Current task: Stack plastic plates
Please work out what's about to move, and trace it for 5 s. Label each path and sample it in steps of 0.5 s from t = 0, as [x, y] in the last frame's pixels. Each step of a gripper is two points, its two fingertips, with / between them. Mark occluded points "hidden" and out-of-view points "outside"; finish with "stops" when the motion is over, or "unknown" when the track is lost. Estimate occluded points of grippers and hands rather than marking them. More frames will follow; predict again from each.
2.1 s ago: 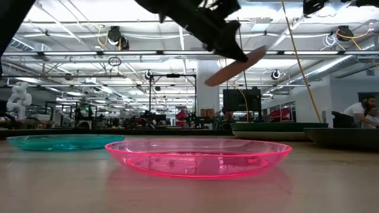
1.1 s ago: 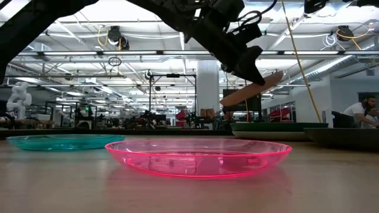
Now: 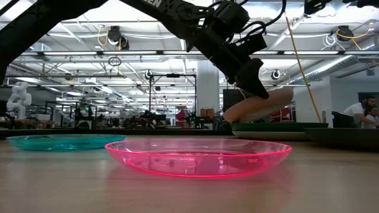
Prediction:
orange plate: [259, 106] [259, 106] [262, 112] [270, 120] [274, 124] stops
robot's left gripper: [267, 95]/[268, 95] [268, 93]/[269, 94] [268, 93]/[270, 93] [267, 93]/[270, 93] [259, 70]/[261, 70] [217, 70]/[217, 70] [179, 57]/[178, 56] [166, 38]/[166, 36] [155, 36]/[155, 34] [152, 30]/[152, 28] [152, 30]/[152, 28]
robot's right gripper: outside outside outside outside outside [303, 5]/[296, 12] [287, 42]/[283, 49] [283, 52]/[281, 60] [291, 59]/[288, 65] [322, 85]/[313, 85] [311, 119]/[301, 117]

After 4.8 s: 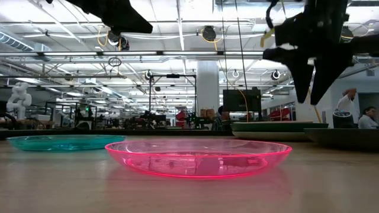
dark gray plate: [358, 138] [358, 138] [359, 132] [353, 132] [336, 125] [307, 102] [283, 68] [269, 85] [272, 103] [275, 116] [277, 122]
robot's right gripper: [313, 106]/[303, 104] [310, 129]/[300, 127] [316, 145]/[305, 143] [307, 143]/[306, 143] [296, 119]/[296, 119] [285, 84]/[285, 84] [280, 65]/[280, 65] [283, 79]/[283, 79] [290, 94]/[290, 94] [293, 104]/[294, 104] [285, 99]/[290, 100]

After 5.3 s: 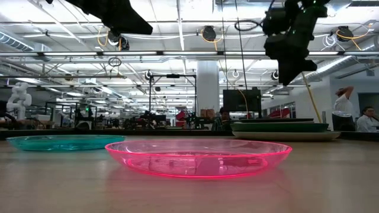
translucent teal plate: hidden hidden hidden hidden hidden [375, 150] [374, 150] [373, 150] [373, 150] [365, 150] [339, 148]
robot's left gripper: [152, 31]/[152, 29] [152, 31]/[152, 28] [152, 27]/[152, 24] [152, 26]/[151, 23] [152, 25]/[152, 23] [153, 23]/[153, 21] [153, 23]/[153, 21] [155, 29]/[155, 25] [160, 32]/[160, 28] [161, 29]/[161, 25] [163, 24]/[163, 21]
robot's right gripper: [280, 84]/[284, 86] [299, 61]/[300, 62] outside outside outside outside [326, 118]/[326, 118] [376, 75]/[376, 75] outside outside outside

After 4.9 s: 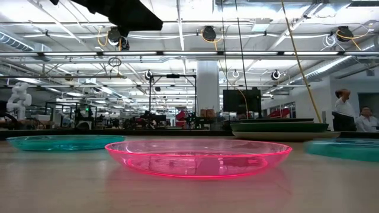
translucent teal plate: [354, 150] [298, 145] [284, 144] [284, 144] [284, 144] [284, 144] [284, 144] [283, 144] [282, 144] [279, 143] [278, 141]
robot's left gripper: [162, 26]/[162, 23] [167, 31]/[167, 27] [189, 54]/[190, 51] [199, 57]/[201, 53] [224, 67]/[227, 62] [225, 113]/[229, 112] [219, 123]/[221, 124] [225, 130]/[227, 131] [227, 138]/[229, 140] [230, 139]/[233, 140] [230, 137]/[233, 139]
robot's right gripper: outside [338, 93]/[338, 93] [308, 68]/[308, 68] [284, 85]/[284, 85] [275, 84]/[275, 84] [316, 126]/[316, 126] [318, 131]/[318, 131] [317, 143]/[317, 143] [310, 146]/[310, 146] [305, 144]/[305, 144] [302, 142]/[302, 142]

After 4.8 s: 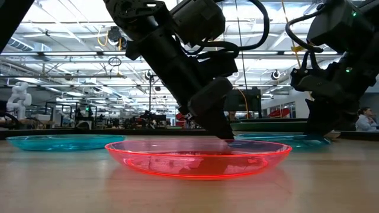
translucent teal plate: [278, 141] [276, 140] [271, 137] [265, 132] [222, 144] stops
robot's left gripper: [230, 139]/[233, 140] [230, 135]/[233, 136] [224, 137]/[227, 138] [221, 138]/[224, 140] [215, 116]/[217, 117] [195, 117]/[195, 119] [187, 118]/[186, 121] [176, 117]/[174, 120] [176, 105]/[176, 106] [187, 111]/[187, 113] [187, 133]/[188, 135]
robot's right gripper: [304, 143]/[304, 143] [299, 139]/[299, 139] [293, 135]/[293, 135] [283, 128]/[283, 128] [268, 112]/[268, 112] [262, 105]/[262, 105] [290, 148]/[290, 148] [304, 145]/[304, 145] [283, 145]/[283, 145] [269, 122]/[269, 122] [277, 145]/[277, 145]

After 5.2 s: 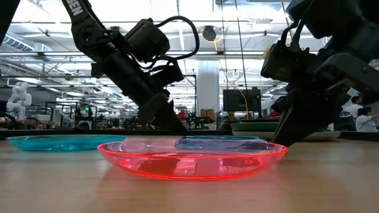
translucent teal plate: [221, 144] [221, 144] [221, 144] [219, 144] [213, 143] [208, 142] [203, 142] [200, 141] stops
robot's left gripper: [187, 133]/[188, 135] [184, 136]/[185, 138] [184, 136]/[184, 138] [185, 135]/[186, 137] [186, 135]/[186, 136] [191, 130]/[192, 131] [169, 114]/[169, 115] [156, 136]/[154, 138] [159, 141]/[158, 143] [164, 138]/[163, 140] [166, 136]/[166, 138]
robot's right gripper: [273, 153]/[273, 153] [269, 153]/[269, 153] [266, 157]/[266, 157] [262, 156]/[262, 156] [253, 148]/[253, 148] [248, 144]/[248, 144] [257, 133]/[257, 133] [261, 137]/[261, 137] [247, 144]/[247, 144] [238, 144]/[238, 144] [237, 142]/[237, 142]

